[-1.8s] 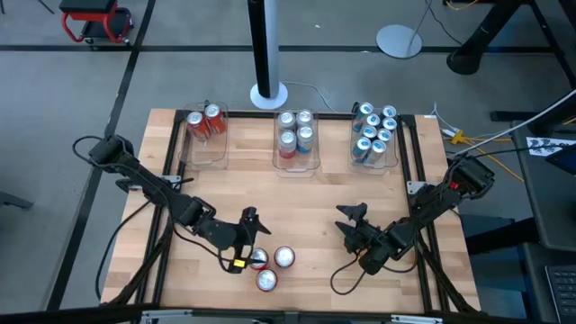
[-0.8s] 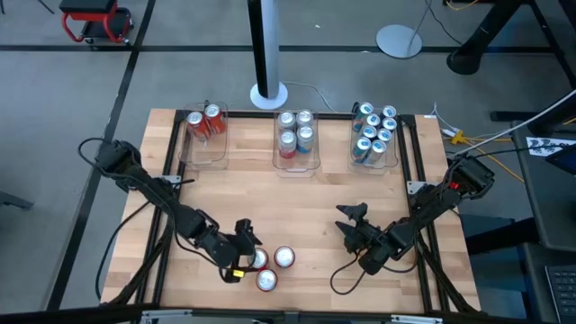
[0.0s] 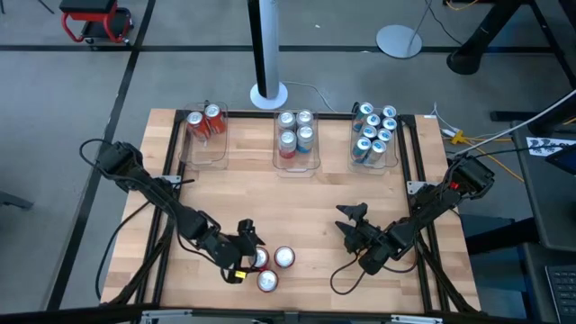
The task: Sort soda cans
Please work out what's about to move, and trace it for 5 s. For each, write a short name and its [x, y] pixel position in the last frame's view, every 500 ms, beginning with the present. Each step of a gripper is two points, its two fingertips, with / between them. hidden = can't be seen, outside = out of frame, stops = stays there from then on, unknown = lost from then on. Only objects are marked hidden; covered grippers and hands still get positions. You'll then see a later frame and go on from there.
red soda can: [259, 257] [256, 253] [254, 248] [240, 198] [221, 153] [211, 127] [206, 129] stops
robot's left gripper: [265, 246]/[261, 270] [266, 247]/[262, 270] [260, 240]/[258, 260] [242, 189]/[248, 208] [219, 139]/[234, 152] [200, 118]/[218, 126] [205, 115]/[222, 123] [211, 119]/[227, 126] [211, 124]/[227, 129] [211, 121]/[227, 127] [205, 120]/[221, 126]

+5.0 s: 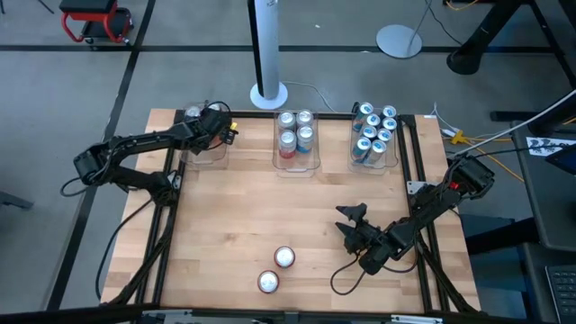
robot's left gripper: [205, 120]/[221, 126] [204, 120]/[222, 124] [205, 120]/[223, 124] [210, 110]/[228, 116] [239, 123]/[250, 136] [261, 159]/[262, 177] [275, 193]/[274, 217] [285, 224]/[284, 250] [287, 228]/[286, 253] [288, 240]/[286, 263] [287, 242]/[285, 265]

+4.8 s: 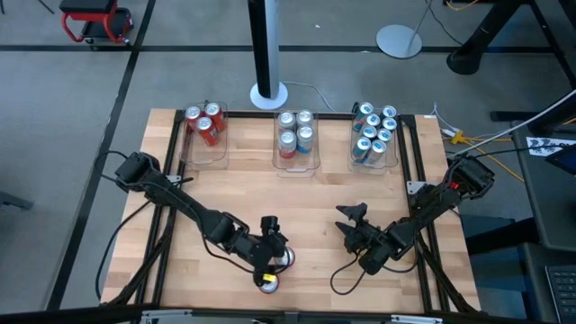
red soda can: [284, 257] [285, 256] [286, 253] [286, 251] [285, 249] [279, 235] [250, 187] [224, 153] [212, 141] stops
robot's left gripper: [288, 240]/[286, 264] [286, 242]/[283, 264] [291, 237]/[289, 259] [292, 236]/[290, 258] [292, 237]/[290, 258] [290, 229]/[290, 249] [260, 179]/[268, 198] [212, 132]/[229, 143] [207, 127]/[223, 136] [207, 132]/[223, 138] [205, 133]/[223, 139]

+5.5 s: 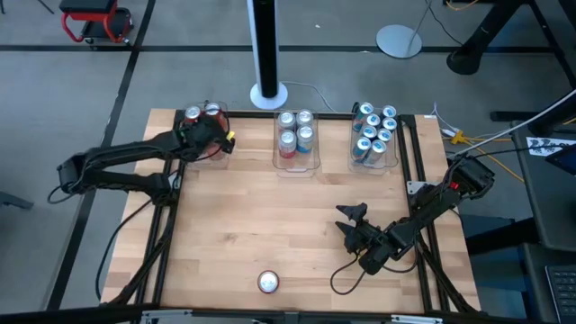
red soda can: [268, 282] [268, 282] [268, 282] [268, 282] [268, 282] [268, 281] [269, 280] [270, 278] [268, 265] [260, 238] [229, 169]
robot's left gripper: [209, 125]/[227, 133] [239, 137]/[250, 152] [253, 187]/[252, 210] [265, 230]/[260, 255] [271, 260]/[265, 285] [274, 266]/[268, 291] [273, 268]/[267, 293] [276, 266]/[271, 290] [279, 266]/[275, 286] [271, 231]/[272, 252] [225, 151]/[239, 164]

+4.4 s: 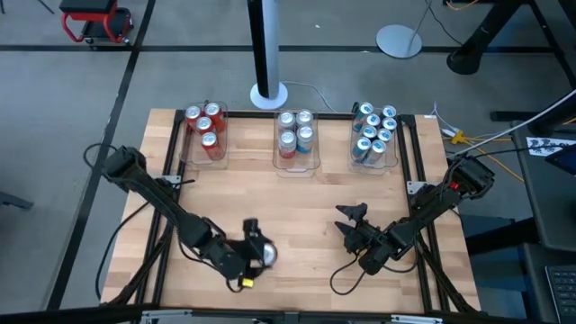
red soda can: [266, 254] [234, 173] [211, 154] [207, 154] [203, 154] [200, 154] stops
robot's left gripper: [275, 244]/[274, 265] [235, 162]/[247, 177] [205, 135]/[221, 144] [195, 134]/[212, 141] [192, 142]/[210, 147] [192, 147]/[209, 150] [191, 147]/[210, 151] [189, 145]/[208, 150] [192, 138]/[211, 145] [243, 160]/[249, 170] [252, 206]/[252, 207]

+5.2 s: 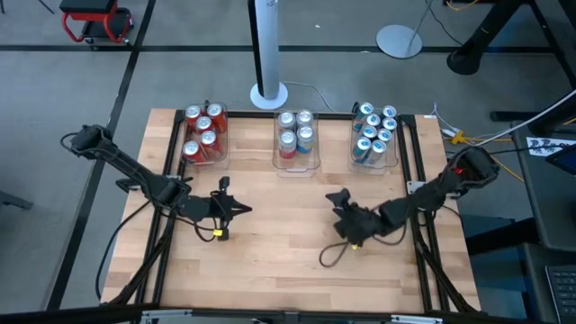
robot's left gripper: [252, 209]/[252, 209] [252, 210]/[252, 211] [252, 205]/[252, 206] [250, 206]/[250, 206] [241, 189]/[241, 190] [237, 174]/[237, 175] [229, 173]/[229, 174] stops
robot's right gripper: [334, 210]/[328, 197] [327, 205]/[316, 194] [344, 186]/[338, 170] [349, 191]/[346, 173] [352, 187]/[355, 168] [356, 187]/[359, 168] stops

